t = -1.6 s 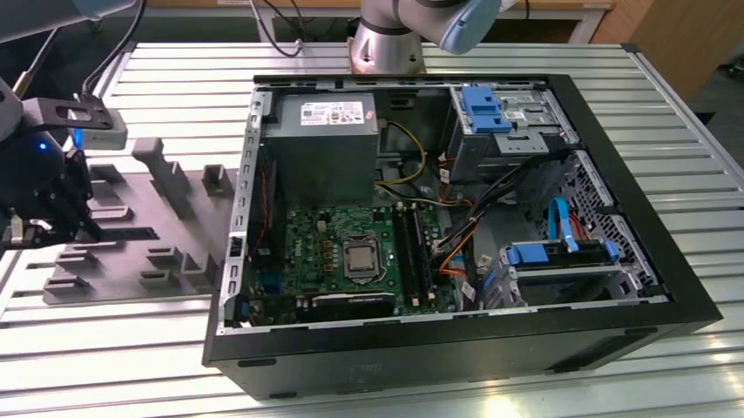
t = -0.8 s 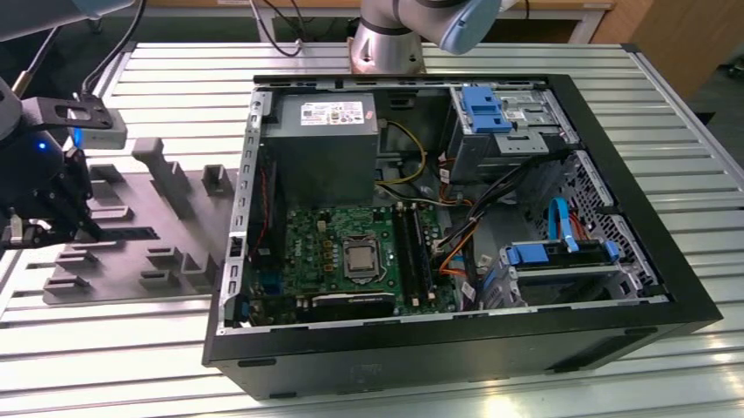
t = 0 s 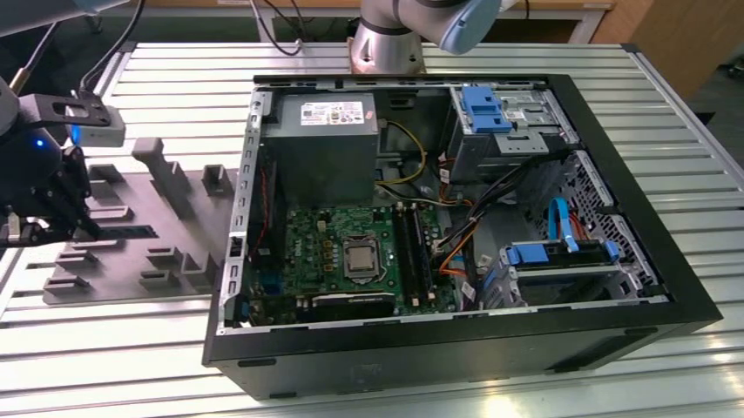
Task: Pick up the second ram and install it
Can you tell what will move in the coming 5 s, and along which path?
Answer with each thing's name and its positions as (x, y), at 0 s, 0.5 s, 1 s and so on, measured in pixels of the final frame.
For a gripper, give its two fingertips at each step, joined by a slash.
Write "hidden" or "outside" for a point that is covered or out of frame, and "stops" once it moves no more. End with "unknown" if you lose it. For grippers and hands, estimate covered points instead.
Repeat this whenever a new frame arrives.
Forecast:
RAM stick: (95, 233) (93, 231) (91, 229) (88, 227) (86, 224) (83, 222) (81, 220) (80, 218) stops
gripper: (93, 238)/(92, 241) (91, 236)/(89, 239) (88, 233)/(87, 236) (86, 231)/(84, 234) (83, 229)/(82, 232) (81, 227)/(80, 230) (80, 225)/(78, 228) (78, 224)/(77, 227) (77, 222)/(75, 225) stops

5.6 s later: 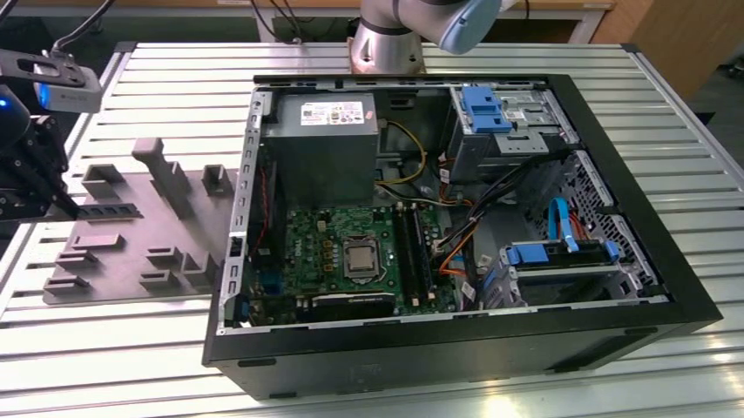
RAM stick: (73, 212) (72, 211) (70, 209) (68, 208) (66, 206) (64, 204) (61, 202) (58, 200) (56, 197) (54, 195) (51, 193)
gripper: (72, 217)/(70, 221) (70, 216)/(68, 219) (68, 215)/(67, 218) (67, 213)/(65, 216) (65, 211)/(63, 214) (62, 209)/(61, 212) (60, 206)/(58, 210) (58, 204)/(56, 207) (55, 202)/(54, 205) stops

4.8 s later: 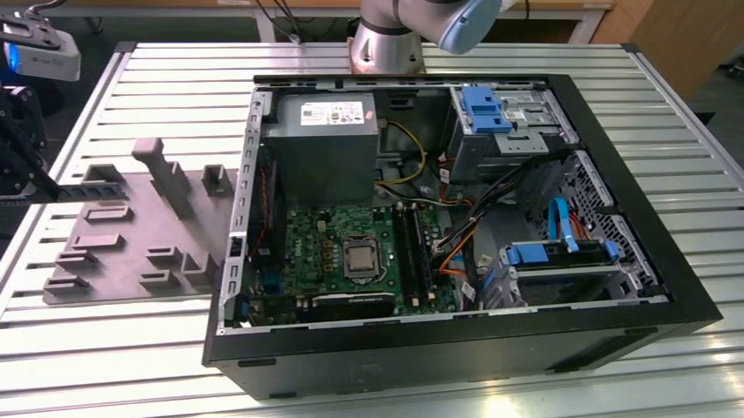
RAM stick: (52, 194) (50, 192) (47, 189) (44, 187) (42, 184) (39, 182) (36, 179) (33, 177) (29, 174) (25, 170) (21, 166)
gripper: (52, 199)/(50, 202) (50, 197)/(48, 200) (48, 195)/(46, 198) (44, 191)/(42, 194) (42, 189)/(40, 192) (39, 187)/(38, 190) (37, 185)/(36, 188) (35, 183)/(33, 186) (32, 180)/(30, 183) (29, 176)/(27, 180) (25, 172)/(23, 176)

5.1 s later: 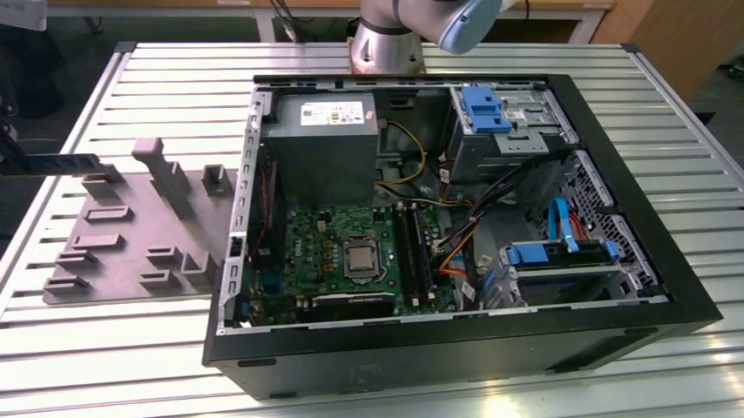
RAM stick: (20, 165) (15, 159) (10, 153) (5, 147) (2, 142) (1, 136) (1, 131) (0, 125) stops
gripper: (24, 172)/(22, 175) (18, 166)/(16, 170) (13, 161)/(10, 164) (6, 155)/(4, 159) (0, 149)/outside outside outside outside outside outside outside

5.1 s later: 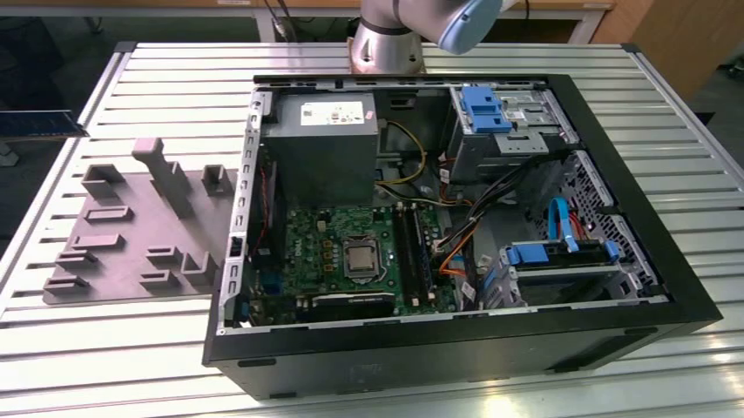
RAM stick: (0, 124) (0, 124) (0, 124) (0, 124) (0, 124) (1, 124) (4, 124) (8, 124) (10, 124) (14, 124) (18, 124)
gripper: outside outside outside (1, 132)/outside (5, 132)/(2, 136) (8, 132)/(5, 136) (10, 132)/(8, 136) (13, 132)/(11, 136) (18, 132)/(15, 135) (22, 132)/(19, 135) (25, 132)/(23, 135)

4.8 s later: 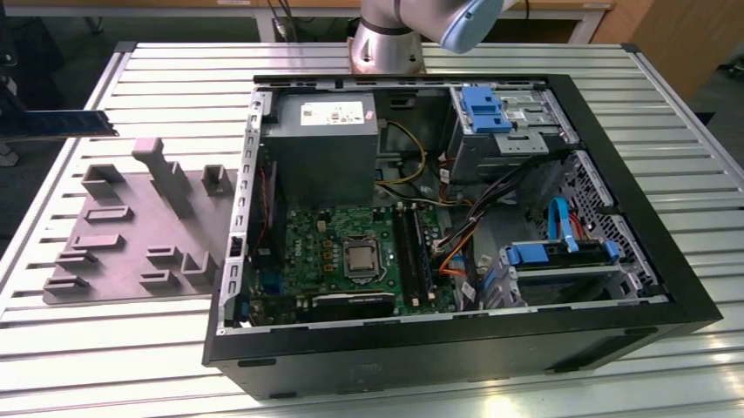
RAM stick: (16, 124) (19, 124) (22, 124) (26, 124) (29, 123) (32, 123) (35, 123) (39, 123) (42, 123) (45, 123) (49, 123)
gripper: (24, 132)/(21, 135) (27, 132)/(25, 135) (30, 132)/(28, 135) (33, 131)/(31, 135) (37, 131)/(34, 135) (40, 131)/(38, 135) (43, 131)/(41, 135) (47, 131)/(45, 135) (51, 131)/(49, 134) (54, 131)/(52, 134) (58, 131)/(56, 134)

